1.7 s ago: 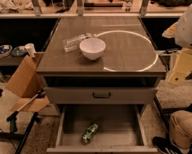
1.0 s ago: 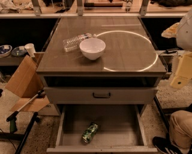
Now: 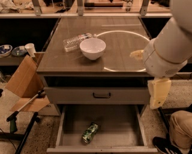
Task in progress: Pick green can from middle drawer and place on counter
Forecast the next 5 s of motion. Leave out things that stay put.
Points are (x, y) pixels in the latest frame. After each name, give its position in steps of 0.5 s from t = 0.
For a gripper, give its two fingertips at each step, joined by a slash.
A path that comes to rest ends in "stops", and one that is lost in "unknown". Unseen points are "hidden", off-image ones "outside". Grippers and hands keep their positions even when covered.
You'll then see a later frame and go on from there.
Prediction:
robot gripper with yellow fingers: (130, 55)/(154, 108) (121, 69)/(153, 112) (111, 82)/(152, 116) (108, 87)/(147, 118) (105, 91)/(141, 122) (103, 92)/(137, 125) (99, 95)/(132, 125) (91, 100)/(124, 126) (85, 105)/(117, 128) (81, 106)/(111, 127) (80, 106)/(109, 125)

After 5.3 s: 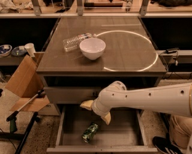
green can: (90, 133) (90, 133) (90, 133) (90, 133) (90, 133) (90, 133) (90, 133) (90, 133) (90, 133) (87, 131) (92, 135)
robot gripper with yellow fingers: (80, 106)/(108, 125) (79, 111)/(106, 130) (77, 116)/(104, 134) (76, 117)/(102, 135) (75, 118)/(101, 136) (75, 119)/(99, 137) (76, 119)/(99, 138) (77, 122)/(98, 140) (78, 125)/(98, 140) (81, 128)/(92, 136) (86, 130)/(97, 139)

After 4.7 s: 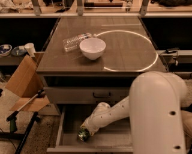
green can: (86, 131) (94, 136) (98, 142) (101, 143) (105, 133) (109, 123) (114, 108) (118, 90) (117, 67) (115, 47) (117, 43)
robot gripper with yellow fingers: (81, 128)/(92, 136) (89, 131)/(100, 141) (93, 136)/(105, 147) (96, 136)/(109, 149) (99, 125)/(114, 140) (103, 115)/(118, 130) (108, 99)/(124, 116) (112, 81)/(128, 99) (111, 59)/(126, 77) (110, 40)/(124, 57) (111, 37)/(125, 53)

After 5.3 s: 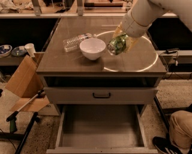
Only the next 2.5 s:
green can: (119, 44) (118, 45) (118, 46) (118, 47) (117, 48) (116, 50)
robot gripper with yellow fingers: (113, 38)/(125, 52) (112, 40)/(124, 53) (112, 41)/(124, 54) (113, 42)/(124, 55) (111, 36)/(129, 58) (111, 32)/(135, 62)

